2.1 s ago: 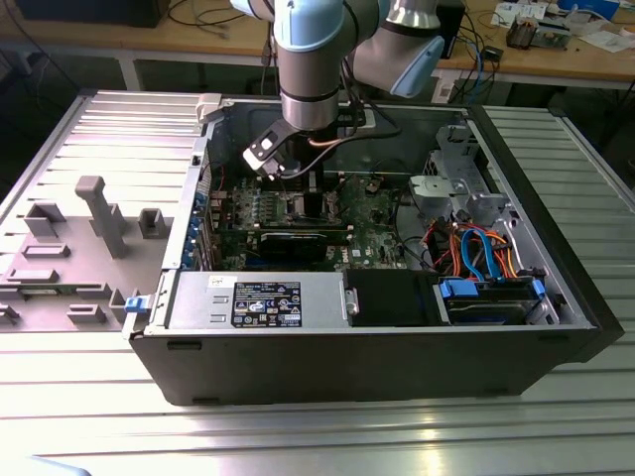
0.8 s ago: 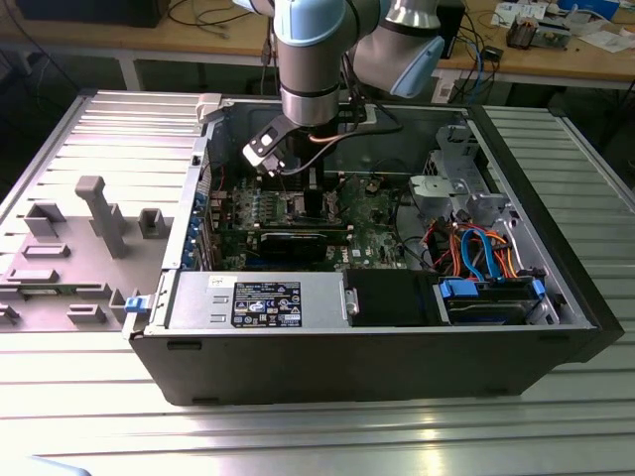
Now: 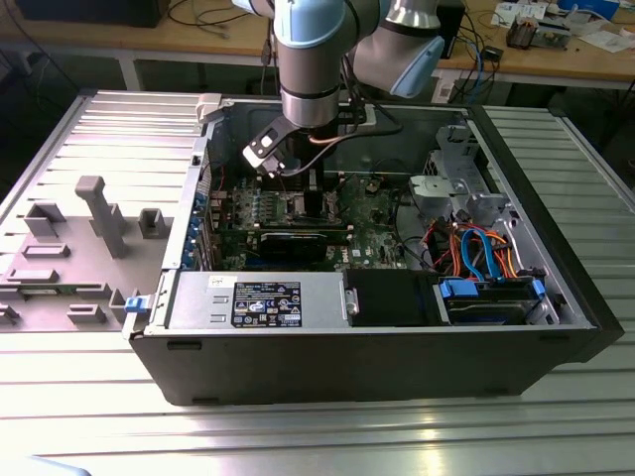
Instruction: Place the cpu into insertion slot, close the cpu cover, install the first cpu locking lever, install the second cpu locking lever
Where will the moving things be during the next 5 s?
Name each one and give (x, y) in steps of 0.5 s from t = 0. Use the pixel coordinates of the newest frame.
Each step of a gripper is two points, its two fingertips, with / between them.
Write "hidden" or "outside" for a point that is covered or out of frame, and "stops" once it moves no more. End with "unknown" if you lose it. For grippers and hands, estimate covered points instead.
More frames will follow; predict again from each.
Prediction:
gripper: (312, 229)/(311, 207) (312, 231)/(311, 209) (312, 231)/(311, 209) (312, 231)/(311, 206) (312, 227)/(311, 202) (312, 225)/(312, 205) (312, 217)/(312, 210) stops

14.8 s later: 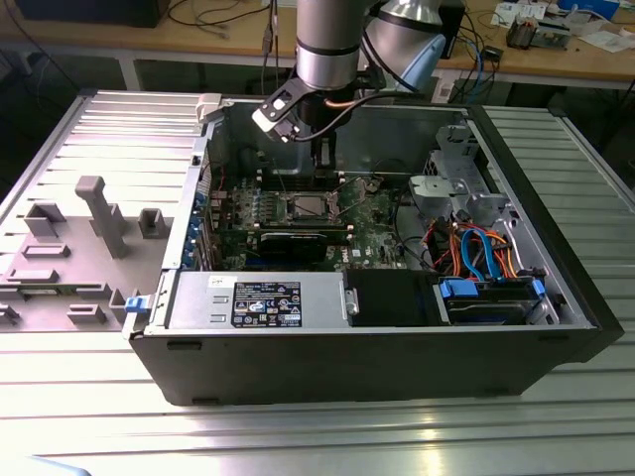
gripper: (319, 195)/(319, 195) (320, 191)/(320, 190) (320, 190)/(320, 190) (320, 190)/(320, 190) (321, 190)/(321, 190) (322, 190)/(322, 190) (324, 190)/(324, 190) (327, 190)/(327, 190) (330, 190)/(330, 190) (334, 191)/(334, 190) (337, 191)/(337, 190)

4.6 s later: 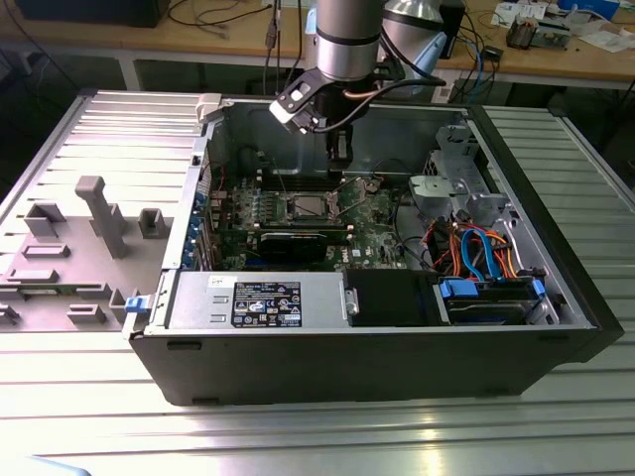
gripper: (334, 191)/(334, 190) (337, 191)/(337, 190) (338, 191)/(338, 190) (340, 191)/(339, 190) (341, 191)/(341, 190) (342, 191)/(342, 190) (345, 191)/(345, 190) (347, 191)/(347, 190) stops

